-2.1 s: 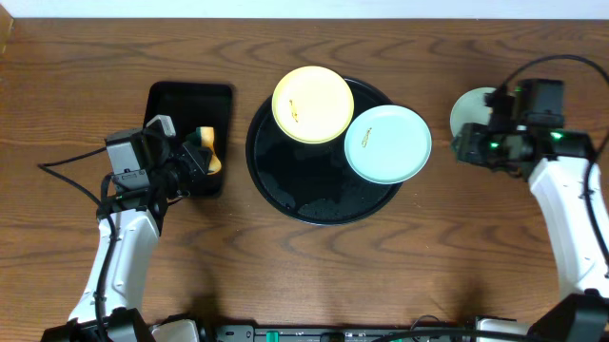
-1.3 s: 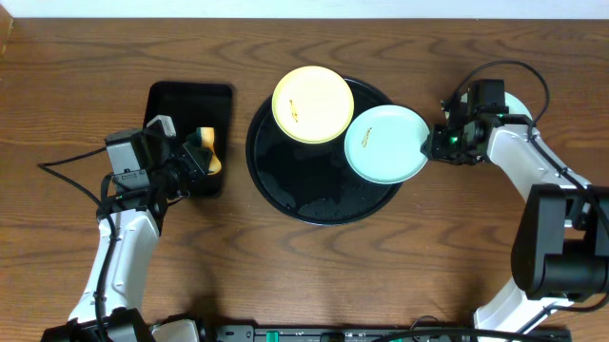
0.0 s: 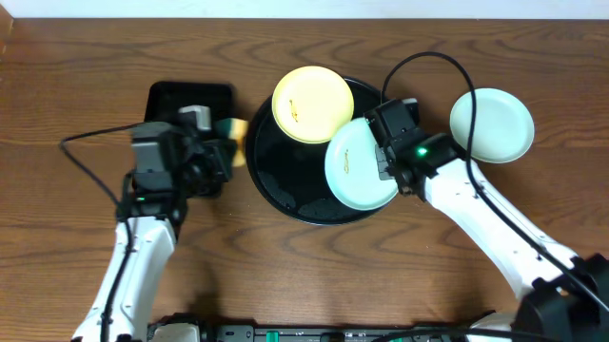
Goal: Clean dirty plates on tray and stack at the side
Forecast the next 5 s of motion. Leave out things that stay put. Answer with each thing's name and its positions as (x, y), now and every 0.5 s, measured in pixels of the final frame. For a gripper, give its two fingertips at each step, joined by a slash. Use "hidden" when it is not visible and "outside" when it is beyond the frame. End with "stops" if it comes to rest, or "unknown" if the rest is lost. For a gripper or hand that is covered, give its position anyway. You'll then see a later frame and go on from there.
pale green plate: (364, 163) (351, 181) (351, 181) (351, 181) (351, 181) (351, 181) (351, 181) (351, 181) (351, 180) (350, 180) (350, 173)
yellow and green sponge: (232, 142) (293, 159) (325, 174) (338, 178) (338, 178) (338, 179) (339, 176) (342, 170) (343, 158) (348, 141) (328, 119)
robot's left gripper: (236, 143)/(238, 143) (291, 159)/(293, 159) (322, 177)/(324, 177) (333, 181)/(335, 182) (334, 180)/(336, 181) (332, 180)/(334, 180) (333, 178)/(335, 179) (335, 168)/(337, 169) (337, 158)/(339, 159) (346, 138)/(348, 139) (343, 114)/(345, 114)
robot's right gripper: (406, 154)/(406, 154) (393, 176)/(393, 176) (392, 177)/(392, 177) (392, 177)/(392, 177) (392, 177)/(392, 177) (392, 177)/(392, 177) (392, 177)/(392, 177) (393, 176)/(393, 176) (393, 176)/(393, 176) (392, 175)/(392, 175) (390, 170)/(390, 170)

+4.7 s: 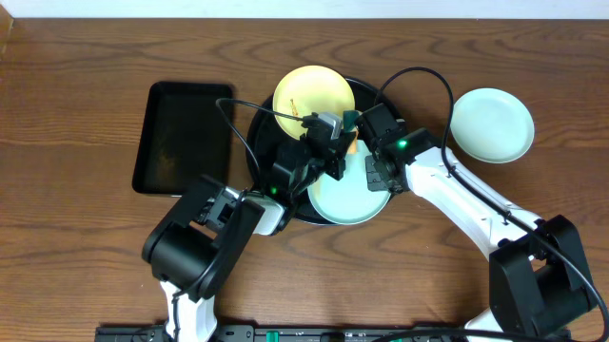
pale green plate: (349, 181) (351, 167) (354, 134) (337, 120) (391, 107) (445, 95) (480, 102) (492, 117) (488, 122) stops
yellow and green sponge: (350, 131) (313, 110) (222, 139) (217, 143) stops
robot's left gripper: (351, 129)/(353, 130) (309, 113)/(311, 114) (220, 141)/(222, 141) (216, 146)/(218, 145) stops
robot's right gripper: (391, 175)/(391, 175) (391, 152)/(391, 152) (392, 108)/(392, 108) (356, 113)/(356, 113) (353, 117)/(353, 117) (454, 95)/(454, 95) (567, 106)/(567, 106) (519, 119)/(534, 130) (424, 100)/(442, 99) (343, 102)/(360, 94) (351, 100)/(351, 100)

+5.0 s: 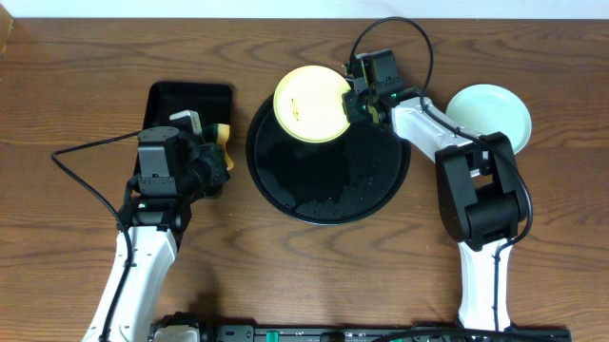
yellow plate: (314, 105) (342, 119) (358, 133) (338, 143) (340, 146) (340, 147) (340, 147) (340, 151) (338, 156) (333, 163) (332, 163)
yellow and green sponge: (218, 145) (223, 138) (237, 132) (288, 131) (315, 142) (323, 146) (324, 146) (324, 151) (324, 154) (322, 153) (318, 156)
robot's left gripper: (217, 149)/(220, 148) (217, 147)/(219, 147) (237, 131)/(239, 131) (285, 135)/(287, 135) (311, 142)/(313, 143) (318, 145)/(320, 146) (319, 147)/(321, 148) (320, 146)/(322, 147) (319, 159)/(321, 160) (318, 161)/(320, 162) (310, 162)/(312, 163)
robot's right gripper: (351, 100)/(351, 100) (387, 96)/(387, 96) (394, 125)/(394, 125) (380, 143)/(380, 143) (380, 147)/(380, 147) (380, 148)/(380, 148) (381, 148)/(381, 148) (381, 158)/(381, 158) (377, 165)/(377, 165) (372, 171)/(372, 171) (372, 172)/(372, 172)

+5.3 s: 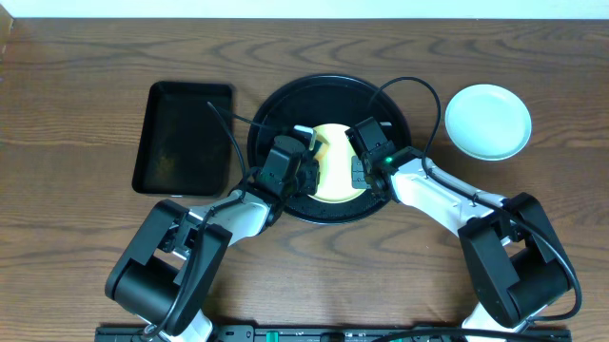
yellow plate: (332, 163) (332, 163) (332, 163) (331, 163) (331, 163) (331, 163) (331, 163) (328, 165) (339, 146) (350, 120) (348, 103)
yellow and green sponge: (318, 154) (317, 153) (319, 149) (319, 144) (320, 137) (322, 128) (316, 86) (258, 82) (201, 114) (180, 133) (183, 142)
robot's left gripper: (311, 159)/(313, 160) (310, 159)/(312, 159) (312, 155)/(314, 155) (315, 147)/(317, 148) (309, 138)/(311, 139) (313, 130)/(315, 130) (321, 85)/(323, 85) (249, 86)/(252, 86) (194, 122)/(196, 121) (177, 137)/(179, 135) (180, 144)/(182, 142)
robot's right gripper: (372, 172)/(372, 172) (372, 172)/(372, 172) (372, 172)/(372, 172) (372, 172)/(372, 172) (372, 172)/(372, 172) (372, 172)/(372, 172) (371, 171)/(371, 171) (370, 170)/(370, 170) (368, 146)/(368, 146) (375, 81)/(375, 81) (365, 80)/(365, 80)

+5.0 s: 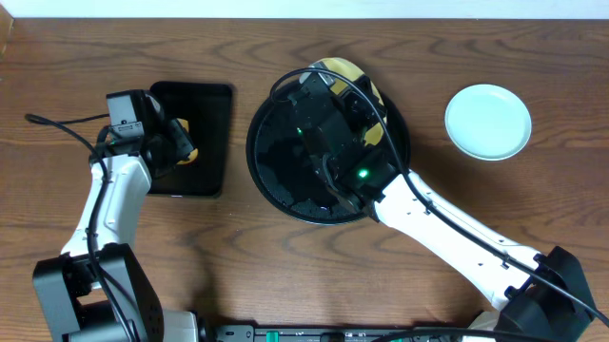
yellow plate: (348, 103) (347, 118) (343, 155) (334, 182) (334, 183) (334, 184) (334, 184) (334, 184) (334, 181) (334, 178) (332, 155)
yellow and green sponge: (183, 142) (189, 135) (195, 108) (283, 118) (293, 130) (303, 143) (313, 155) (315, 150) (319, 127) (291, 101) (233, 111)
robot's left gripper: (180, 144)/(182, 142) (188, 147)/(190, 146) (199, 109)/(201, 109) (281, 121)/(284, 122) (308, 146)/(310, 147) (311, 157)/(313, 158) (306, 155)/(308, 156) (309, 152)/(311, 152) (315, 134)/(317, 134) (300, 94)/(303, 94) (197, 120)/(200, 119)
robot's right gripper: (365, 80)/(365, 80) (365, 92)/(365, 92) (377, 132)/(377, 132) (373, 166)/(373, 166) (375, 174)/(375, 174) (375, 174)/(375, 174) (375, 174)/(375, 174) (375, 174)/(375, 174) (376, 173)/(376, 173) (375, 172)/(375, 172) (381, 118)/(381, 118)

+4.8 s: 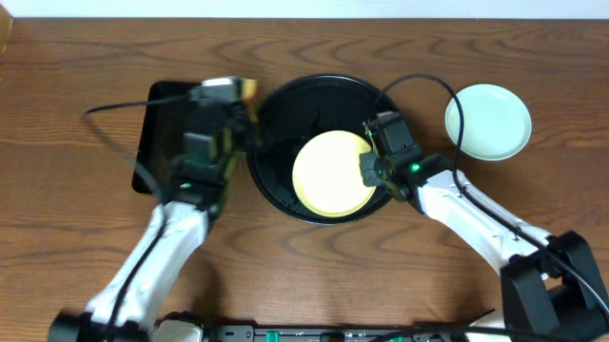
yellow plate: (335, 174) (328, 128) (322, 97) (328, 98) (349, 98) (370, 99) (463, 105) (500, 120) (490, 121) stops
yellow and green sponge: (245, 100) (217, 127) (197, 145) (194, 143) (188, 135) (183, 128) (185, 136) (194, 142) stops
robot's left gripper: (236, 104)/(238, 104) (185, 134)/(187, 134) (201, 148)/(203, 147) (189, 148)/(190, 147) (181, 141)/(183, 140) (180, 130)/(182, 130) (185, 141)/(187, 141) (181, 142)/(193, 140) (167, 130)/(197, 125) (156, 116)/(192, 111) (156, 116)/(192, 111)
robot's right gripper: (375, 157)/(375, 157) (382, 81)/(382, 81) (343, 94)/(343, 94) (340, 93)/(340, 93) (366, 77)/(366, 77) (414, 79)/(414, 79) (531, 100)/(531, 100) (545, 105)/(555, 111) (527, 101)/(549, 111) (426, 120)/(463, 117) (393, 129)/(429, 120)

